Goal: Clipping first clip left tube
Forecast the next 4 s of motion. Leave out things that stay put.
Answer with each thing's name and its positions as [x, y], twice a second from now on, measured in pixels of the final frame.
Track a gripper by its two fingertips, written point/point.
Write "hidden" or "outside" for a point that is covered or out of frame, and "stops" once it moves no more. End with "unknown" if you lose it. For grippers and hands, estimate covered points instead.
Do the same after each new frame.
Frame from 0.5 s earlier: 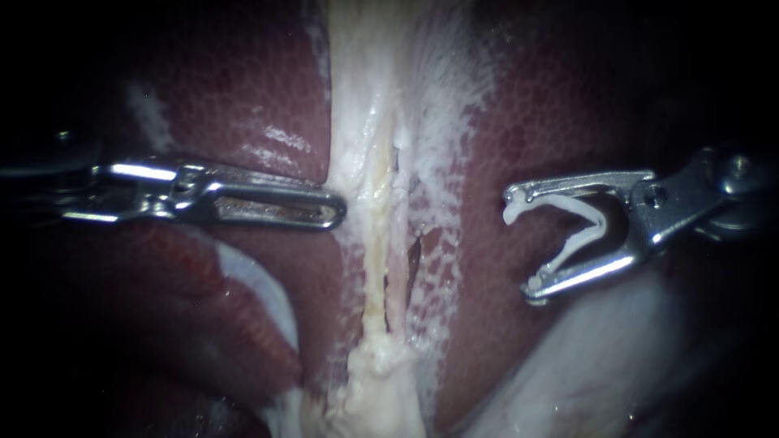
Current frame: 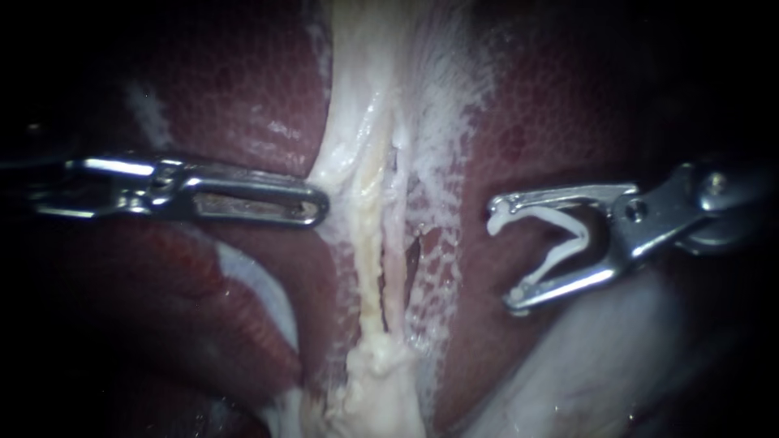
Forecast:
white surgical clip: [539, 248] [490, 273] [440, 298] [391, 322] [383, 326] [360, 330] [341, 338] [337, 336] [337, 332]
pale yellow duct with white tissue: [366, 207] [354, 208] [341, 210] [329, 212] stops
left gripper: [327, 203]/[324, 213] [313, 203]/[309, 214] [299, 202]/[295, 215] [285, 202]/[280, 215] [285, 204]/[280, 217] [287, 207]/[282, 220] [289, 210]/[284, 221] stops
right gripper: [491, 206]/[511, 309] [445, 234]/[462, 330] [399, 263]/[412, 350] [353, 292]/[363, 371] [346, 298]/[353, 374] [325, 304]/[329, 377] [306, 318]/[311, 384] [301, 326]/[306, 374] [301, 331]/[303, 359]

